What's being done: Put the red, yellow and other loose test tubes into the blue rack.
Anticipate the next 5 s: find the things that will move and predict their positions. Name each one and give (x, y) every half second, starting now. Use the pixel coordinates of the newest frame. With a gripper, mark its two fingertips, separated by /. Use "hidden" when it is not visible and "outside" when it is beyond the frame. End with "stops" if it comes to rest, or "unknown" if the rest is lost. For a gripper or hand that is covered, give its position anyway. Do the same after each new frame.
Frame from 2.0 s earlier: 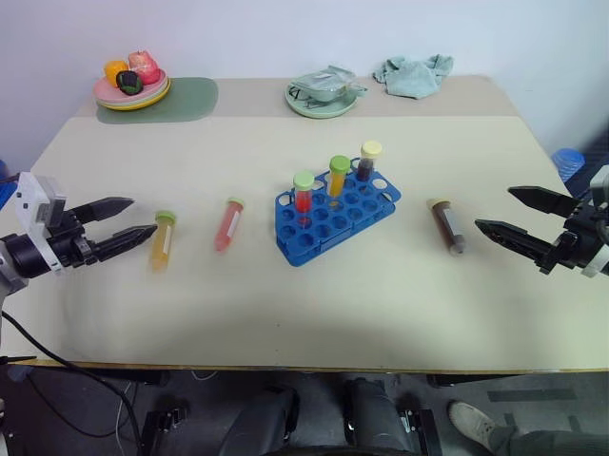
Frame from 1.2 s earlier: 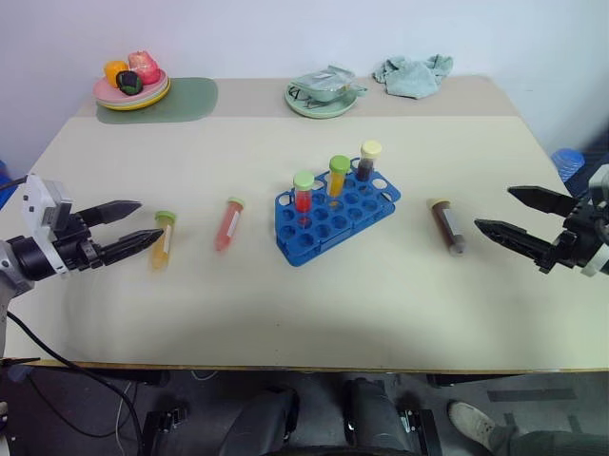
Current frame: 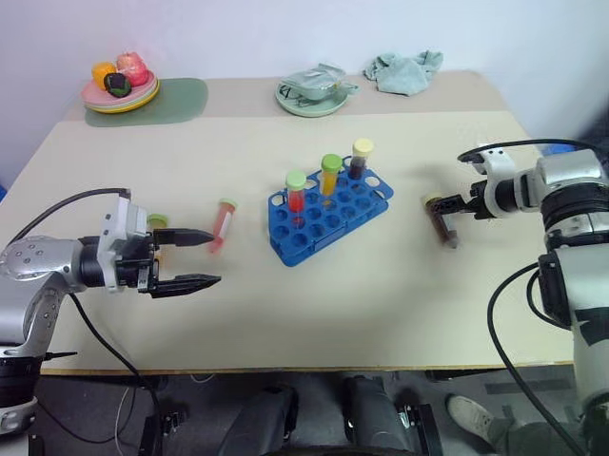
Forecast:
brown test tube with cream cap: (442, 221) (438, 206) (403, 163) (375, 172) (376, 161) (372, 172) (369, 185) stops
left gripper: (216, 237)/(222, 278) (210, 243)/(220, 285) (203, 244)/(215, 284) (199, 240)/(213, 279) (193, 237)/(206, 276) (186, 234)/(202, 271) (180, 213)/(197, 243) (182, 183)/(175, 197) (183, 194)/(167, 195) (154, 219)/(133, 215) (160, 234)/(137, 227)
right gripper: (430, 208)/(444, 208) (419, 198)/(429, 194) (388, 152)/(399, 146) (363, 157)/(384, 152) (367, 143)/(389, 142) (363, 156)/(388, 153) (357, 175)/(393, 158) (357, 202)/(376, 159) (345, 213)/(349, 160) (341, 225)/(339, 169) (339, 228)/(335, 172)

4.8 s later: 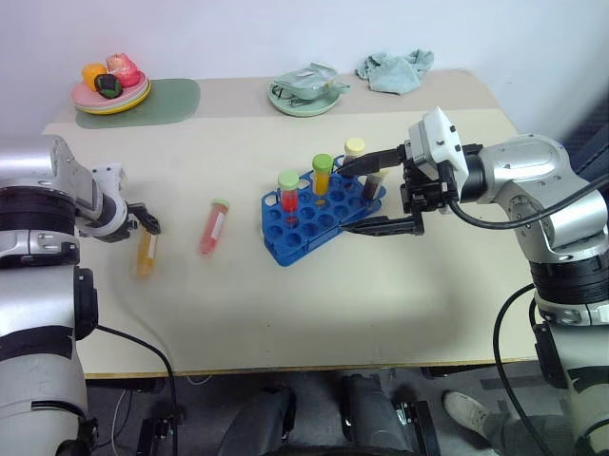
yellow test tube with green cap: (147, 248) (147, 247) (147, 247) (144, 247) (151, 229) (221, 194) (302, 167) (349, 171) (343, 168) (345, 157) (333, 128)
left gripper: (159, 232)/(136, 225) (161, 238)/(138, 230) (161, 239)/(139, 231) (160, 232)/(144, 232) (166, 216)/(159, 216) (236, 188)/(226, 178) (320, 161)/(305, 144) (367, 163)/(354, 151) (358, 155)/(344, 148) (359, 141)/(344, 137) (348, 110)/(330, 108)
right gripper: (339, 227)/(336, 171) (339, 230)/(334, 174) (338, 232)/(334, 176) (336, 231)/(334, 177) (333, 227)/(331, 174) (342, 225)/(352, 179) (355, 228)/(377, 186) (367, 227)/(398, 191) (371, 227)/(402, 190) (371, 224)/(404, 185) (367, 218)/(399, 178)

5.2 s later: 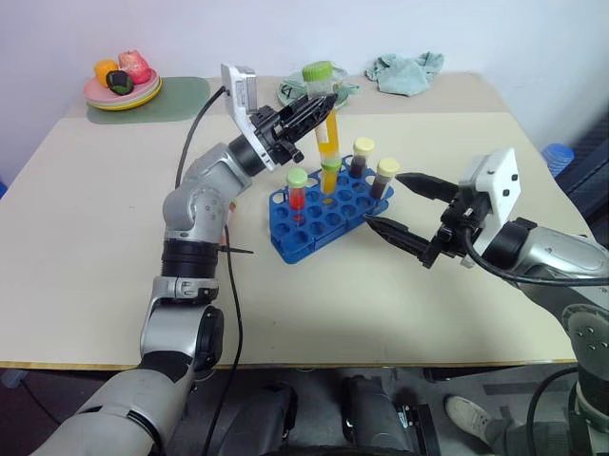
yellow test tube with green cap: (324, 114) (246, 83) (250, 153) (305, 184) (348, 179) (350, 183) (357, 182) (358, 183) (356, 188) (351, 199) (351, 199)
left gripper: (338, 94)/(319, 93) (258, 66)/(237, 68) (262, 142)/(241, 137) (321, 176)/(302, 163) (364, 174)/(348, 161) (365, 175)/(347, 166) (372, 175)/(355, 165) (374, 176)/(357, 165) (375, 182)/(352, 166) (378, 198)/(341, 167) (374, 193)/(340, 163)
right gripper: (364, 216)/(395, 176) (354, 210)/(385, 170) (351, 203)/(379, 162) (350, 199)/(377, 159) (359, 204)/(389, 166) (374, 219)/(407, 186) (387, 240)/(421, 209) (384, 236)/(421, 206) (383, 234)/(421, 203) (383, 231)/(421, 199) (381, 231)/(415, 200)

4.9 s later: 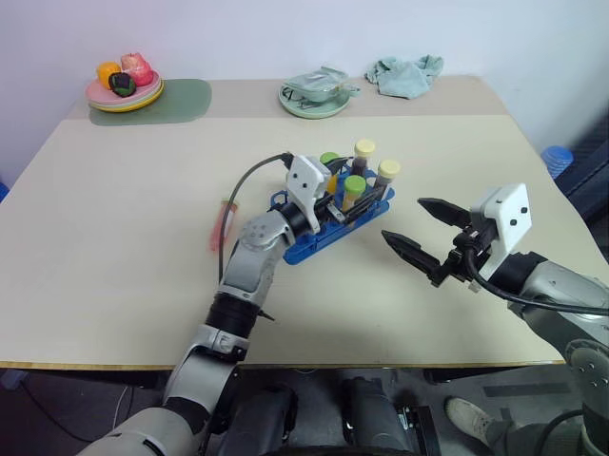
red test tube with pale green cap: (223, 225) hidden (226, 224) (226, 224) (224, 224) (221, 224) (219, 238) (217, 253) (243, 255) (292, 226) (315, 207)
left gripper: (386, 185)/(350, 158) (323, 226)/(299, 186) (243, 221)/(210, 202) (226, 210)/(198, 202) (239, 216)/(211, 202) (235, 212)/(223, 208) (234, 227)/(219, 219) (232, 242)/(216, 231) (259, 247)/(243, 232) (309, 219)/(295, 204) (335, 195)/(319, 181)
right gripper: (382, 231)/(417, 200) (377, 230)/(407, 197) (374, 238)/(396, 201) (370, 232)/(393, 191) (367, 230)/(390, 189) (371, 233)/(395, 193) (369, 229)/(392, 190) (366, 226)/(388, 187) (373, 225)/(396, 186) (388, 231)/(414, 192) (395, 242)/(424, 203)

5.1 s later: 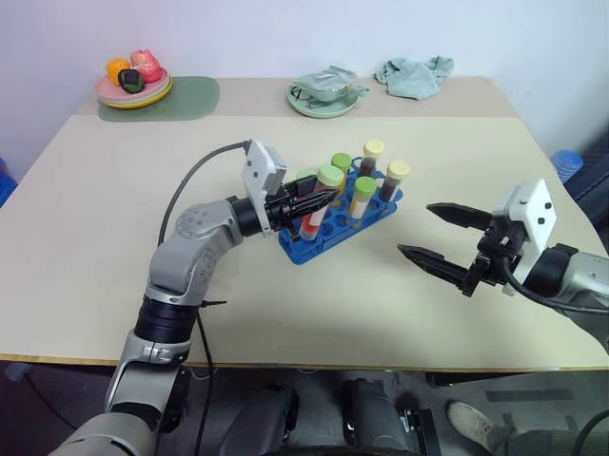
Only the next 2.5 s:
red test tube with pale green cap: (319, 203) (324, 203) (330, 202) (336, 203) (332, 210) (327, 218)
left gripper: (340, 191)/(323, 177) (344, 191)/(326, 177) (348, 190)/(330, 177) (353, 194)/(336, 182) (345, 204)/(326, 185) (337, 218)/(314, 185)
right gripper: (397, 245)/(425, 206) (397, 251)/(426, 213) (398, 256)/(426, 218) (405, 270)/(433, 233) (413, 278)/(442, 243) (409, 276)/(438, 238)

